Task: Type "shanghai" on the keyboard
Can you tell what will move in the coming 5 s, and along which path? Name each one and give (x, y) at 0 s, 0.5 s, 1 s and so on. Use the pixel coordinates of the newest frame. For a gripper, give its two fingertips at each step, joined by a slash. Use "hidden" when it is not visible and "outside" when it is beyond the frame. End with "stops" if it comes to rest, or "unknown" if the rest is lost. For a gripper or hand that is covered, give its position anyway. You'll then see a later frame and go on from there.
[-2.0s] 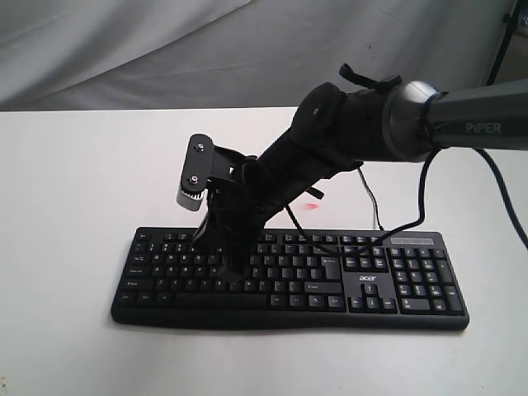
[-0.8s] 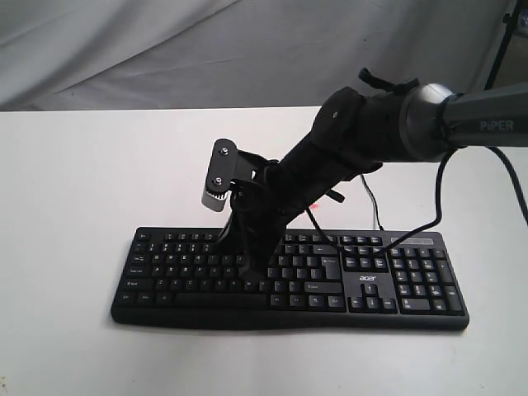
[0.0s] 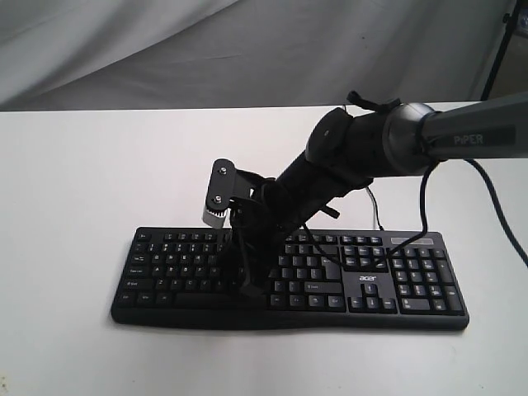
black robot gripper: (216, 263)/(218, 266) (217, 268)/(219, 271) (217, 268)/(219, 271) (203, 260)/(205, 262) (190, 252)/(191, 254) (172, 254)/(174, 256) (151, 253)/(153, 256) (136, 251)/(138, 253) (137, 251)/(139, 253) (141, 257)/(142, 259) (146, 265)/(148, 268)

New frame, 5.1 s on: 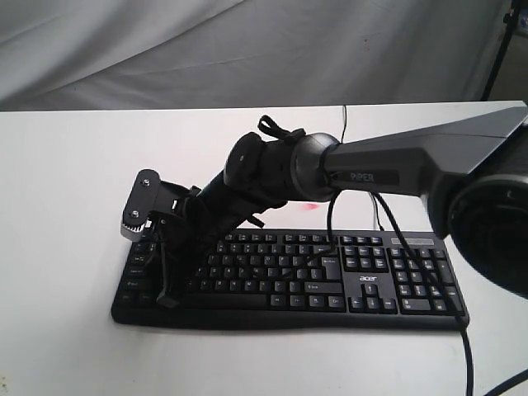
black robot gripper: (147, 266)/(148, 269) (134, 252)/(136, 254) (139, 250)/(140, 252) (174, 241)/(176, 244) (221, 230)/(222, 232) (240, 233)/(241, 235) (244, 239)/(246, 241) (244, 245)/(246, 247) (243, 251)/(245, 253) stops

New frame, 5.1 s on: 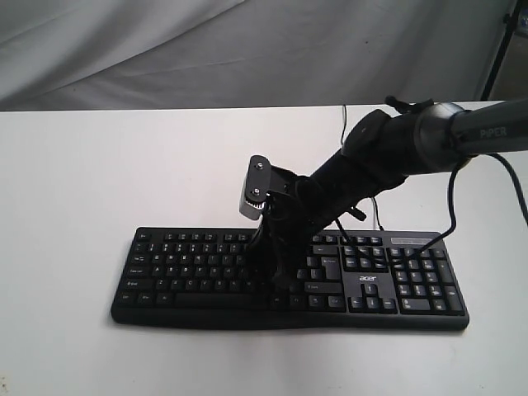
black robot gripper: (244, 256)/(246, 258) (236, 229)/(238, 232) (229, 97)/(231, 100) outside outside outside outside outside outside outside outside

